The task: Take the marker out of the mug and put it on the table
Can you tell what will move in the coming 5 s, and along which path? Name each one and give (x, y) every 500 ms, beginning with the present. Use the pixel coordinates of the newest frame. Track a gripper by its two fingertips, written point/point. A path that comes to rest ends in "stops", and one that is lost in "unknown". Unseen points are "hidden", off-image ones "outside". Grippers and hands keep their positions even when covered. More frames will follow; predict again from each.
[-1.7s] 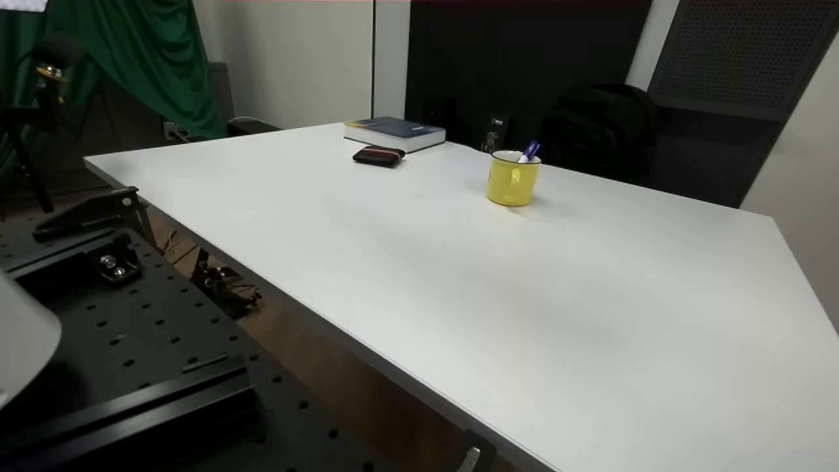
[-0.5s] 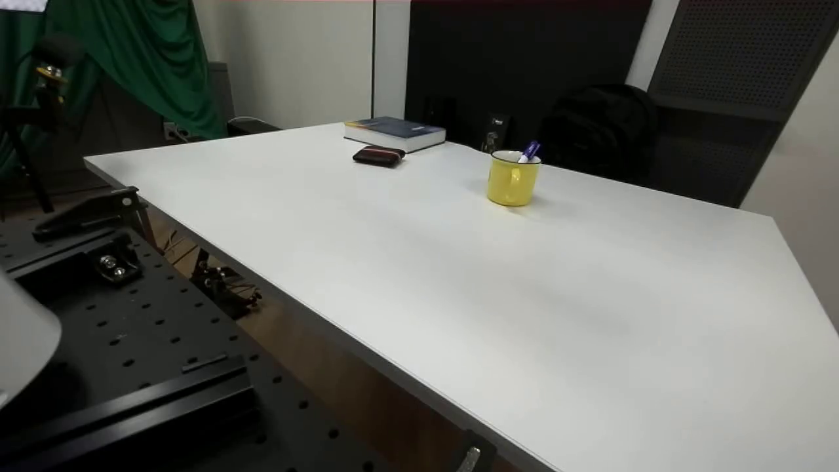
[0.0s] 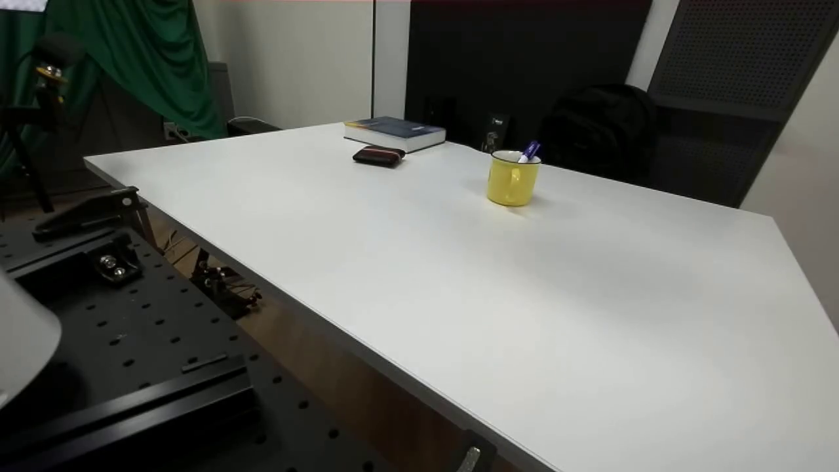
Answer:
black robot gripper: outside outside outside (561, 0)/(626, 18) (559, 0)/(624, 21) (553, 18)/(618, 41) (546, 40)/(611, 65) (536, 73)/(594, 100) (524, 102)/(577, 128) (518, 113)/(571, 136) (516, 122)/(569, 143)

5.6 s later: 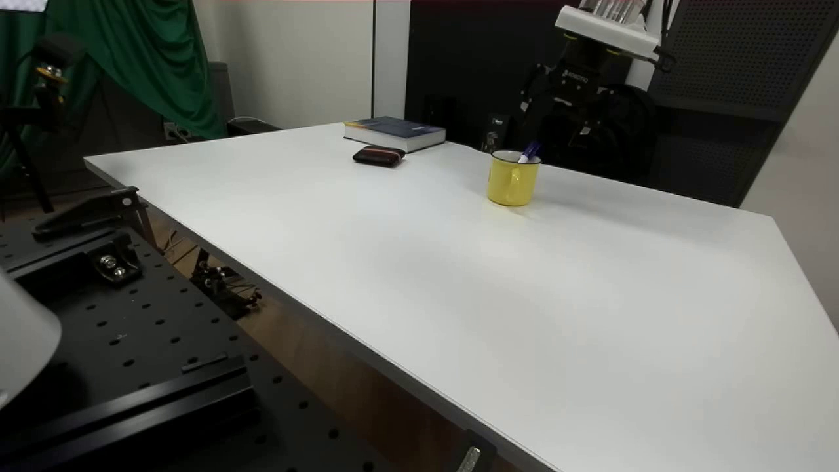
black robot gripper: (514, 132)/(568, 152) (505, 145)/(559, 163) (503, 153)/(557, 167) (503, 155)/(559, 168) (505, 156)/(561, 168) (504, 156)/(560, 167) (502, 155)/(558, 166) (502, 155)/(557, 165) (505, 155)/(555, 165) (511, 155)/(551, 163) (523, 152)/(547, 157)

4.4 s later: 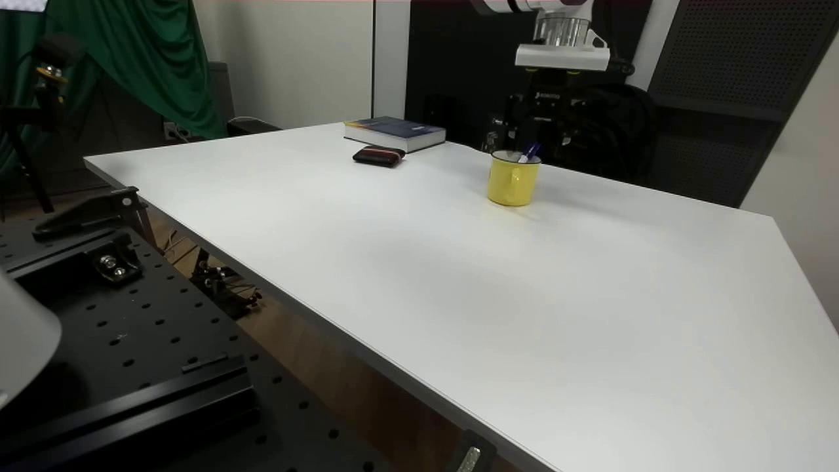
white marker with blue cap: (518, 167) (522, 169) (526, 171) (527, 164) (527, 156) (529, 128) (526, 105) (505, 123) (482, 146) (460, 169) (459, 179)
black robot gripper: (509, 156)/(552, 164) (520, 152)/(548, 158) (532, 149)/(543, 152) (532, 140)/(542, 143) (531, 131)/(541, 134) (532, 103)/(543, 106) (529, 79)/(539, 82) (509, 98)/(519, 100) (486, 122)/(497, 125) (465, 146)/(476, 148) (461, 147)/(485, 152)

